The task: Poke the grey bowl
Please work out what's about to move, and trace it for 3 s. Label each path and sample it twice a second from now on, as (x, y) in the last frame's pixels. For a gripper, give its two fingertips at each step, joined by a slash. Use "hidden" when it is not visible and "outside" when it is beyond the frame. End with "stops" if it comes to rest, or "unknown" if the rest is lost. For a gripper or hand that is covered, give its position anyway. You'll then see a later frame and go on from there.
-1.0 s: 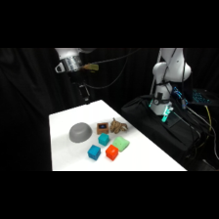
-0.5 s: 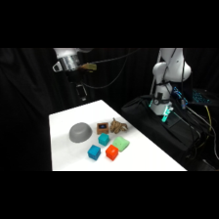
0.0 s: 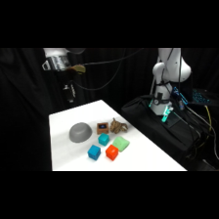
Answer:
gripper: (73, 100)/(73, 105) (69, 106)/(69, 106) (68, 114)/(68, 114) (70, 122)/(70, 122) (75, 127)/(75, 127) (76, 127)/(76, 127) (73, 121)/(73, 122)

